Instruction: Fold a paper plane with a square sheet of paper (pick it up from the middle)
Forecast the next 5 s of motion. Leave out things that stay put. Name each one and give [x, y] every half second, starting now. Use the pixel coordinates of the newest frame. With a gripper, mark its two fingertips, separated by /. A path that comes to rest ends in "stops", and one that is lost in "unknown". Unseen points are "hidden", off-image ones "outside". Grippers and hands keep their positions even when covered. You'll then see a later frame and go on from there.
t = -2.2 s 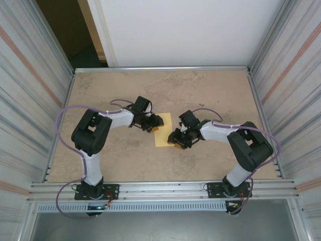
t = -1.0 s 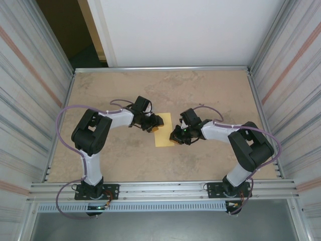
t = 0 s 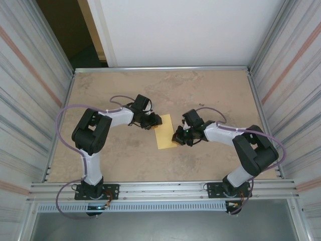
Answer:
robot's left gripper: [158, 126]/[161, 124] [158, 126]/[161, 124] [158, 126]/[160, 125] [158, 126]/[160, 125] [158, 126]/[160, 125] [158, 126]/[160, 125] [158, 126]/[160, 125] [158, 126]/[160, 125] [158, 126]/[160, 125] [152, 120]/[155, 119] [138, 119]/[143, 116]
robot's right gripper: [173, 141]/[173, 141] [163, 133]/[163, 133] [161, 133]/[162, 133] [162, 134]/[162, 134] [162, 134]/[162, 134] [161, 134]/[161, 134] [161, 134]/[161, 134] [161, 134]/[162, 134] [162, 134]/[162, 134] [161, 133]/[162, 134] [158, 131]/[163, 134]

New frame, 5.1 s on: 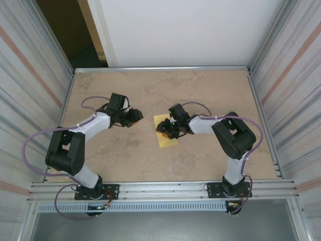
robot's left gripper: [138, 121]/[143, 118] [150, 127]/[153, 125] [153, 129]/[155, 128] [159, 131]/[160, 130] [160, 131]/[160, 131] stops
robot's right gripper: [158, 131]/[163, 134] [159, 131]/[163, 134] [162, 133]/[163, 134] [163, 133]/[163, 134] [163, 133]/[163, 134] [163, 134]/[163, 134] [163, 131]/[163, 131] [167, 135]/[167, 135] [170, 130]/[170, 130] [167, 131]/[167, 131] [183, 126]/[183, 126]

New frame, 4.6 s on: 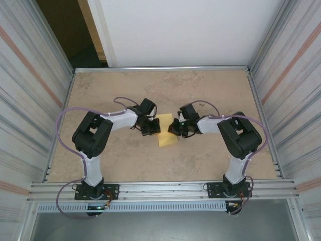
robot's left gripper: [158, 133]/[158, 133] [158, 133]/[159, 133] [159, 132]/[159, 132] [159, 129]/[160, 129] [164, 137]/[165, 136] [164, 140]/[165, 139] [163, 141]/[164, 140] [162, 142]/[163, 141] [154, 147]/[155, 147] [160, 140]/[160, 140] [158, 143]/[159, 143]
robot's right gripper: [169, 131]/[169, 131] [179, 126]/[179, 126] [166, 133]/[166, 133] [167, 134]/[167, 134] stops

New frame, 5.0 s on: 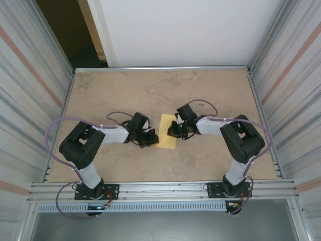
yellow folded paper: [168, 132] [167, 131] [167, 131] [168, 132] [168, 132] [168, 132] [168, 132] [168, 132] [168, 131] [167, 122] [166, 102]
robot's left gripper: [158, 143]/[159, 143] [158, 143]/[159, 143] [159, 143]/[159, 143] [160, 138]/[161, 138] [163, 131]/[166, 130] [159, 132]/[162, 131] [159, 132]/[162, 131] [159, 132]/[162, 131] [159, 132]/[162, 130] [146, 125]/[152, 119] [149, 114]/[153, 106]
robot's right gripper: [168, 134]/[168, 134] [164, 139]/[164, 140] [170, 134]/[170, 134] [179, 126]/[182, 128] [176, 130]/[182, 135] [171, 131]/[175, 135] [170, 131]/[173, 134] [169, 132]/[172, 134] [167, 131]/[168, 131] [169, 123]/[169, 124] [168, 102]/[168, 102]

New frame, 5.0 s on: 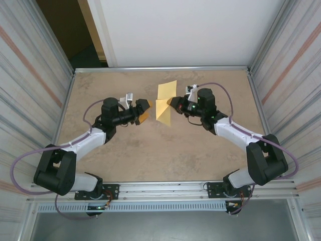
yellow folded paper: [166, 102] [163, 100] [159, 102] [154, 105] [142, 101] [148, 117] [153, 123] [156, 124] [157, 125] [162, 128] [164, 128]
robot's left gripper: [149, 114]/[153, 106] [156, 110]/[158, 105] [158, 107]/[159, 105] [153, 109]/[153, 109] [139, 108]/[140, 108] [151, 122]/[152, 123] [158, 127]/[165, 126] [135, 124]/[144, 118] [128, 127]/[138, 119] [131, 129]/[141, 120] [139, 132]/[148, 125]
robot's right gripper: [168, 102]/[168, 102] [165, 99]/[165, 99] [166, 99]/[167, 101] [182, 99]/[187, 106] [196, 105]/[204, 112] [206, 108]/[214, 115] [202, 113]/[210, 120] [158, 121]/[164, 124] [153, 127]/[159, 129] [161, 133]/[167, 134] [164, 126]/[170, 129]

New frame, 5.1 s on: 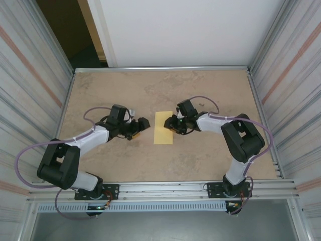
robot's left gripper: [141, 133]/[150, 127] [148, 138]/[153, 134] [151, 141]/[155, 138] [152, 142]/[156, 139] [153, 140]/[157, 137] [155, 135]/[158, 133] [157, 130]/[157, 130] stops
robot's right gripper: [165, 126]/[170, 129] [165, 128]/[169, 131] [165, 128]/[169, 130] [165, 128]/[169, 130] [164, 128]/[169, 130] [165, 127]/[169, 130] [164, 127]/[169, 130] [166, 120]/[176, 121] [159, 136]/[169, 130] [159, 137]/[166, 132] [161, 134]/[165, 131]

